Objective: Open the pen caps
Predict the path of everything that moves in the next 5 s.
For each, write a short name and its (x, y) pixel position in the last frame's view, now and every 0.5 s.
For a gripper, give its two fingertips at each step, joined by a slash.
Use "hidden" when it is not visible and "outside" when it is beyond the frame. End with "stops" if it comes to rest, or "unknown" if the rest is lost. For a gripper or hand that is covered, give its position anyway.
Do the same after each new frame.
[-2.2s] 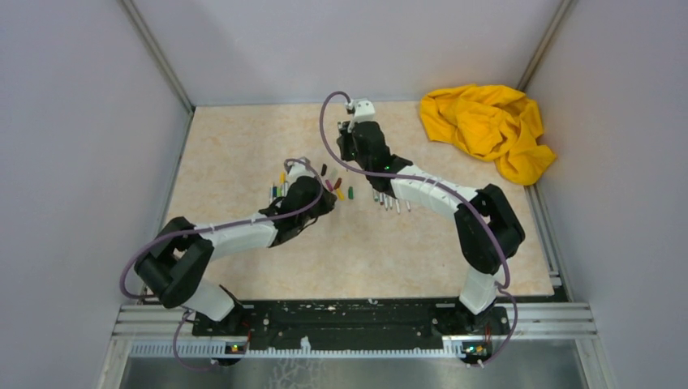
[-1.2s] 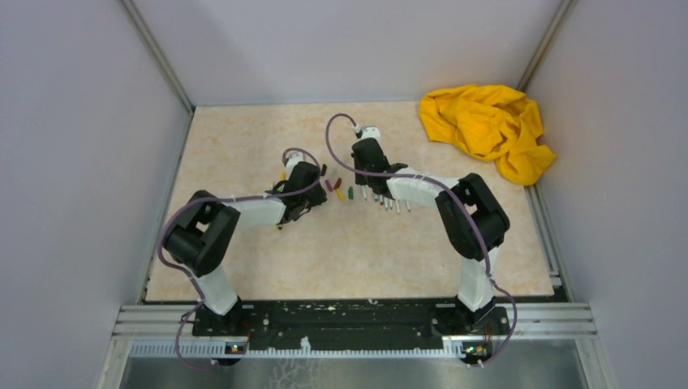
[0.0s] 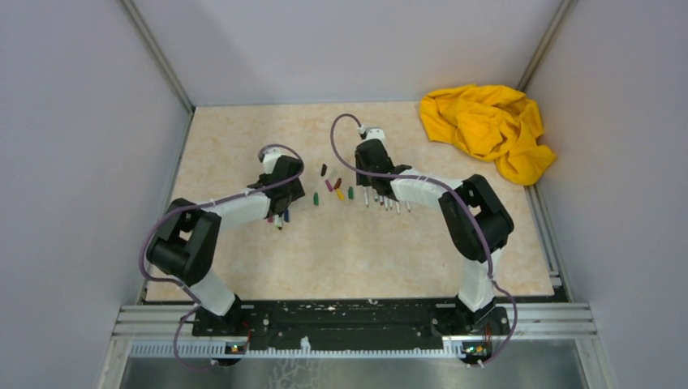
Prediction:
white pen with blue tip: (286, 197) (286, 197) (288, 197) (293, 195) (300, 192) (308, 193) (310, 188) (310, 184) (312, 184) (314, 184) (317, 184)
blue pen cap: (287, 215) (287, 215) (288, 215) (294, 212) (304, 208) (311, 211) (314, 207) (315, 202) stops
robot's left gripper: (280, 194)/(295, 188) (282, 194)/(296, 188) (284, 195)/(296, 191) (292, 188)/(292, 188) (297, 189)/(297, 189) (307, 183)/(307, 183) (307, 181)/(307, 181) (307, 175)/(307, 175) (310, 175)/(310, 175) (312, 175)/(312, 175) (315, 177)/(317, 175)
robot's right gripper: (360, 174)/(367, 174) (359, 172)/(366, 172) (359, 171)/(366, 171) (362, 172)/(369, 171) (358, 180)/(365, 178) (335, 187)/(341, 185) (320, 196)/(326, 194) (316, 198)/(321, 197) (314, 204)/(319, 203) stops

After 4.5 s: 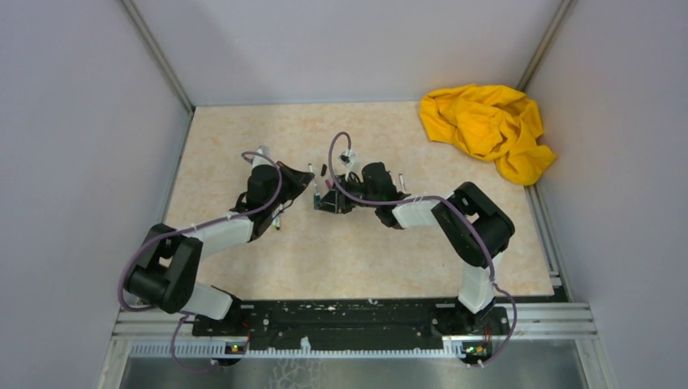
white pen with blue tip: (314, 184) (318, 185) (319, 185) (305, 173) (300, 169) (309, 177) (315, 178) (329, 172) (352, 170) (369, 178) (371, 181)
blue pen cap: (317, 201) (316, 202) (316, 202) (328, 215) hidden hidden hidden hidden (347, 188) stops
robot's left gripper: (312, 175)/(312, 175) (315, 177)/(317, 175) (317, 179)/(319, 178) (316, 172)/(317, 171) (305, 153)/(306, 152) (313, 167)/(315, 166) (316, 167)/(318, 166) (319, 163)/(321, 163) (363, 156)/(365, 155) (376, 172)/(378, 172) (371, 174)/(378, 172)
robot's right gripper: (315, 206)/(317, 205) (315, 207)/(317, 207) (315, 208)/(316, 208) (322, 210)/(323, 209) (340, 220)/(342, 219) (347, 188)/(349, 187) (346, 190)/(350, 189) (348, 184)/(354, 183) (380, 161)/(387, 161) (392, 164)/(399, 165) (392, 167)/(399, 168)

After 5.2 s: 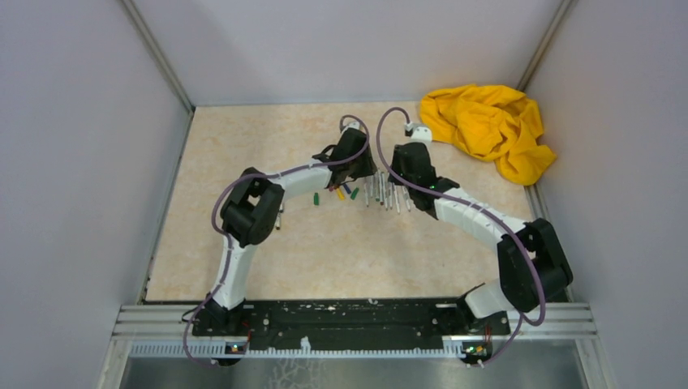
white pen with orange-yellow tip: (283, 193) hidden (283, 193) (283, 193) (284, 193) (288, 195) (303, 199) (318, 200) (319, 196) stops
robot's left gripper: (367, 170)/(376, 169) (316, 151)/(331, 146) (260, 170)/(279, 156) (236, 183)/(250, 165) (235, 184)/(248, 165) (235, 185)/(247, 166) (231, 187)/(245, 166) (250, 186)/(268, 164) (284, 177)/(298, 158) (310, 175)/(320, 162) (318, 173)/(321, 169)
robot's right gripper: (393, 167)/(400, 167) (368, 156)/(375, 156) (301, 175)/(307, 173) (275, 189)/(281, 187) (281, 199)/(287, 196) (285, 196)/(290, 194) (295, 197)/(295, 197) (320, 195)/(320, 195) stops

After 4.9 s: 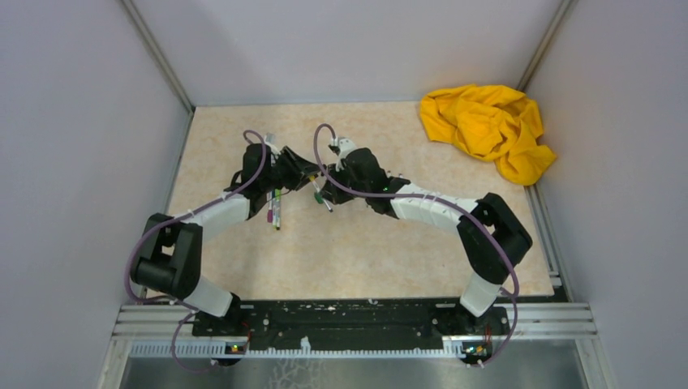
white pen with orange-yellow tip: (323, 193) (324, 194) (325, 193) (329, 193) (356, 194) (382, 194) (398, 192) stops
robot's left gripper: (316, 174)/(321, 167) (319, 173)/(319, 173) (320, 174)/(321, 172) (323, 173)/(324, 171) (313, 155)/(314, 153) (317, 175)/(319, 174) (313, 180)/(319, 177) (310, 178)/(319, 174) (302, 175)/(315, 169) (277, 181)/(291, 173) (273, 208)/(287, 202)
robot's right gripper: (321, 193)/(321, 193) (322, 193)/(322, 193) (317, 190)/(320, 189) (321, 191)/(321, 191) (345, 209)/(345, 209) (381, 188)/(381, 188) (396, 186)/(396, 186) (400, 186)/(402, 185) (397, 184)/(402, 183) (381, 175)/(386, 173) (376, 175)/(381, 174)

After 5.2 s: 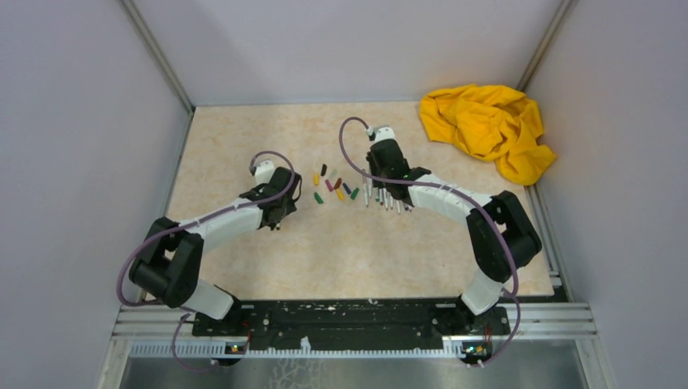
white pen with lime tip: (278, 208) (278, 208) (280, 208) (284, 208) (289, 208) (314, 209) (333, 203) (338, 200) (341, 201) (345, 203) (352, 211)
lime green pen cap: hidden hidden hidden hidden hidden (316, 191) (338, 183) (343, 181) (344, 181) (344, 181) (353, 162)
robot's left gripper: (272, 211)/(286, 205) (273, 213)/(286, 208) (276, 215)/(288, 210) (281, 213)/(285, 211) (287, 210)/(287, 210) (316, 207)/(316, 207) (334, 206)/(334, 206) (338, 200)/(338, 200) (342, 201)/(342, 201) (345, 203)/(345, 203) (350, 202)/(350, 202)
robot's right gripper: (375, 175)/(381, 173) (375, 174)/(381, 173) (376, 174)/(381, 173) (377, 174)/(383, 172) (378, 173)/(384, 172) (357, 159)/(367, 158) (345, 170)/(353, 169) (343, 174)/(350, 173) (343, 176)/(345, 175) (344, 175)/(344, 175) (347, 172)/(347, 172)

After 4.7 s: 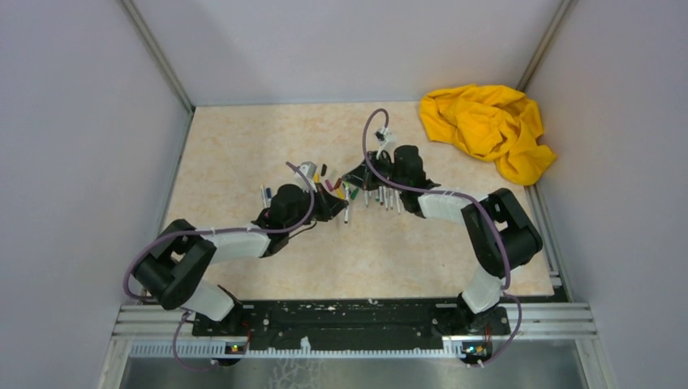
white pen with lime tip: (347, 203) (356, 218) (342, 216) (321, 195) (316, 190) (337, 182) (354, 183) stops
lime green pen cap: (344, 181) (361, 146) (362, 139) (347, 172) (343, 185) hidden hidden hidden hidden (343, 187) (343, 187)
robot's left gripper: (348, 204)/(348, 204) (355, 219)/(355, 219) (339, 215)/(339, 215) (318, 197)/(318, 197) (315, 193)/(315, 193) (334, 182)/(334, 182) (359, 181)/(359, 181) (361, 181)/(362, 181) (357, 182)/(363, 181) (312, 171)/(327, 164) (270, 207)/(283, 200)
robot's right gripper: (345, 175)/(346, 175) (359, 143)/(360, 143) (362, 128)/(362, 128) (343, 170)/(344, 170) (339, 178)/(344, 178) (355, 164)/(361, 163) (379, 154)/(385, 154) (383, 154)/(389, 155) (383, 154)/(389, 154) (381, 155)/(388, 155) (374, 156)/(380, 156)

